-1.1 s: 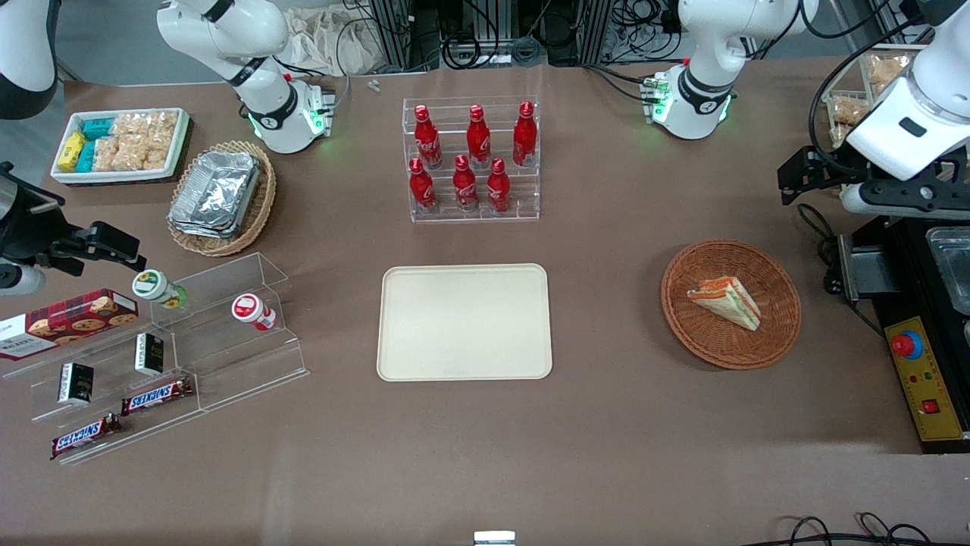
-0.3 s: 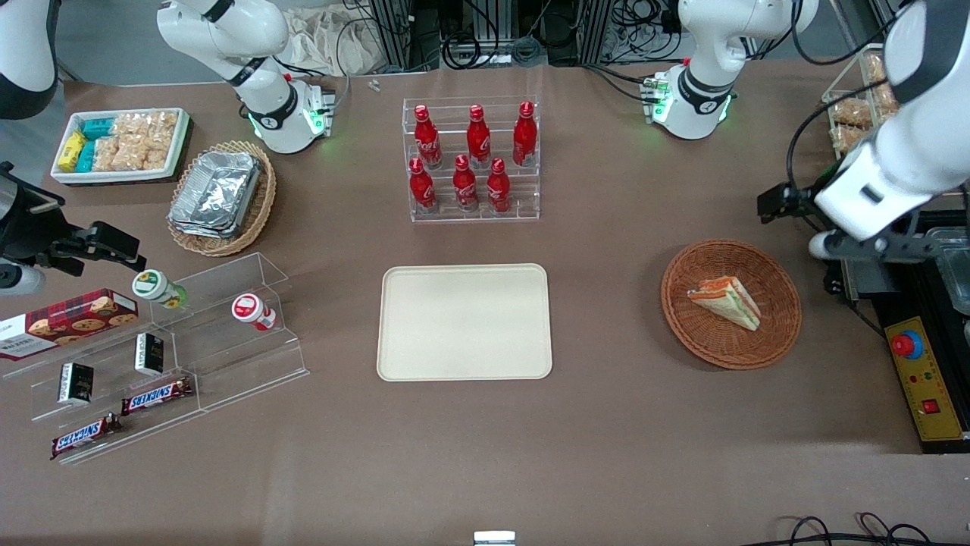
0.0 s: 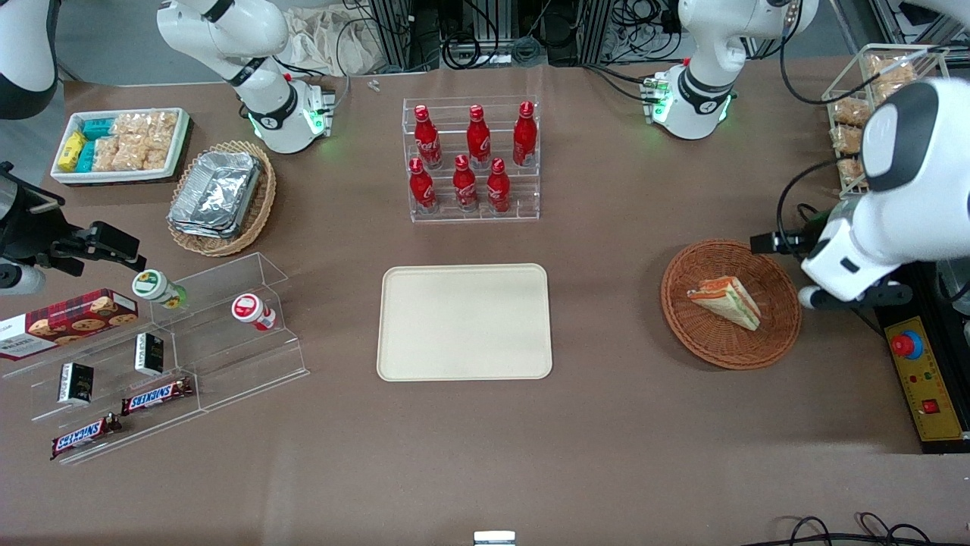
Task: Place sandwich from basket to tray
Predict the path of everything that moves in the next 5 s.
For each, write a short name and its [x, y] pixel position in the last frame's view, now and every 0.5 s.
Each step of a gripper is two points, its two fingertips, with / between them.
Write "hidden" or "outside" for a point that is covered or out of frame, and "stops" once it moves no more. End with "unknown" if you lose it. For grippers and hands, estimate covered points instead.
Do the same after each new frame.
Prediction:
triangular sandwich: [726, 300] [726, 300] [726, 300] [727, 300] [729, 284] [683, 268] [586, 277] [538, 305] [528, 318] stops
gripper: [756, 250]/[811, 245] [752, 284]/[794, 263] [726, 307]/[754, 276] [717, 308]/[740, 280] [731, 288]/[740, 278] [680, 264]/[687, 260] [567, 256]/[575, 254] [525, 296]/[532, 296] [522, 308]/[530, 308] [509, 310]/[539, 312] [521, 299]/[569, 298]

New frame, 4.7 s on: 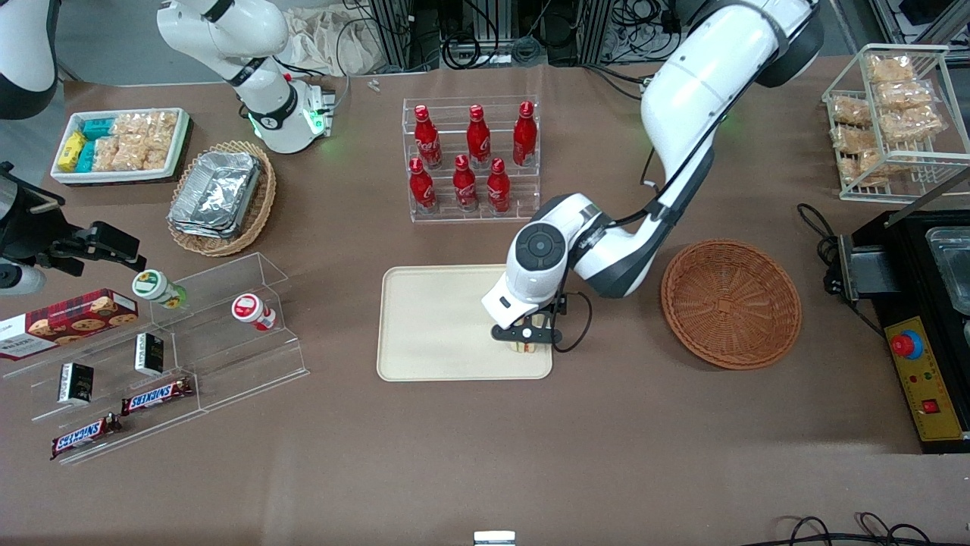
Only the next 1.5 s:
gripper: [505, 313]/[546, 316] [552, 285]/[604, 280] [640, 259]/[697, 259] [753, 228]/[815, 228]

